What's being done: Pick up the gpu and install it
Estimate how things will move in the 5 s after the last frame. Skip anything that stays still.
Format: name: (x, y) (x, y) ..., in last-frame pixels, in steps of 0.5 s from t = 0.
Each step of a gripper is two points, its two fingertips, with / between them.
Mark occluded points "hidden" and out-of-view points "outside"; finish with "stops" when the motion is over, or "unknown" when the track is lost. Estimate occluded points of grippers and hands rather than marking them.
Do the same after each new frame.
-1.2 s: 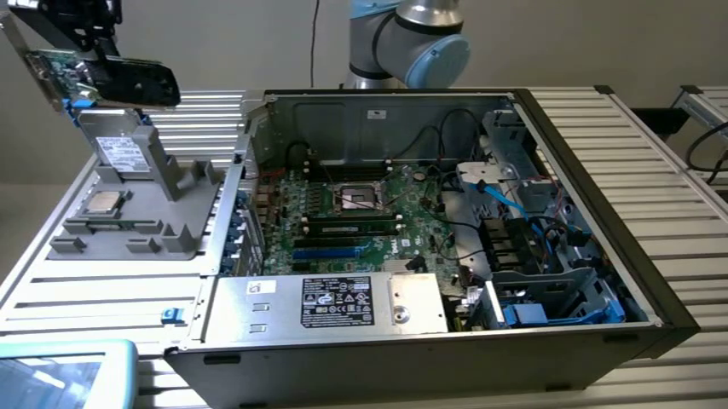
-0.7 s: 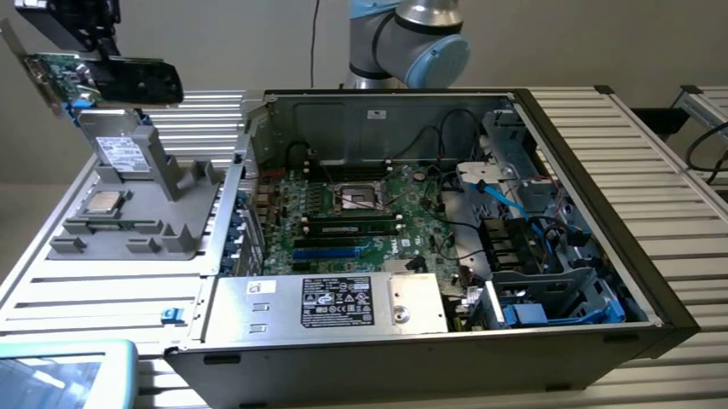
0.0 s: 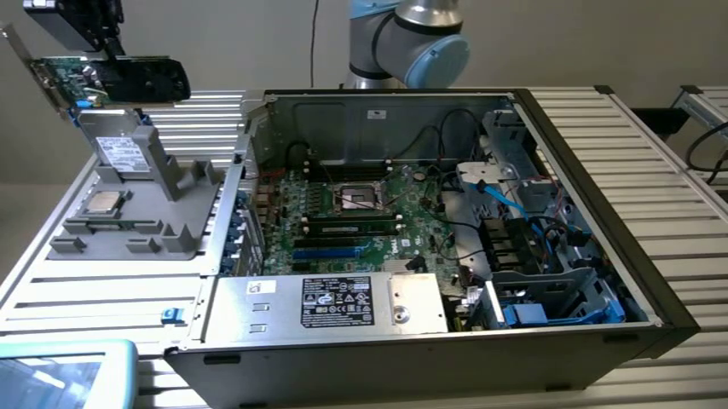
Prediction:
green and black graphics card: (108, 82) (108, 82) (108, 82) (117, 81) (133, 80) (154, 80) (174, 80) (194, 81) (214, 81) (234, 82) (254, 82)
gripper: (120, 70)/(114, 77) (120, 70)/(114, 77) (120, 70)/(114, 77) (124, 70)/(119, 77) (145, 69)/(140, 76) (165, 69)/(161, 76) (185, 70)/(182, 77) (205, 70)/(202, 77) (225, 70)/(222, 78) (244, 71)/(242, 79) (264, 72)/(262, 79)

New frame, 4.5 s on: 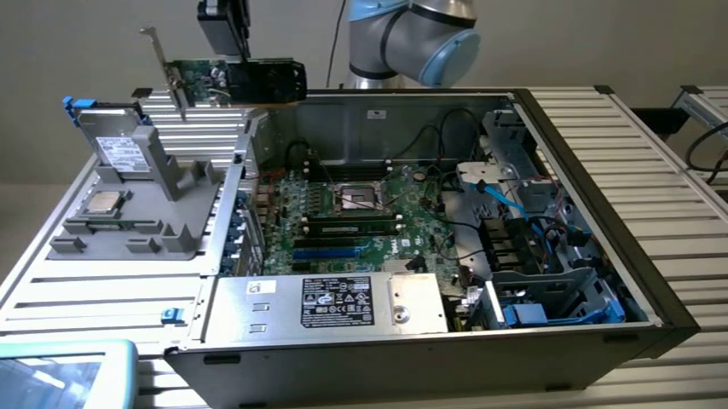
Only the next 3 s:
green and black graphics card: (234, 82) (254, 82) (274, 83) (294, 84) (313, 85) (319, 85) (322, 85)
gripper: (244, 71)/(242, 79) (264, 72)/(262, 79) (283, 73)/(282, 80) (301, 74)/(301, 81) (320, 74)/(320, 81) (328, 74)/(328, 81) (328, 74)/(328, 81)

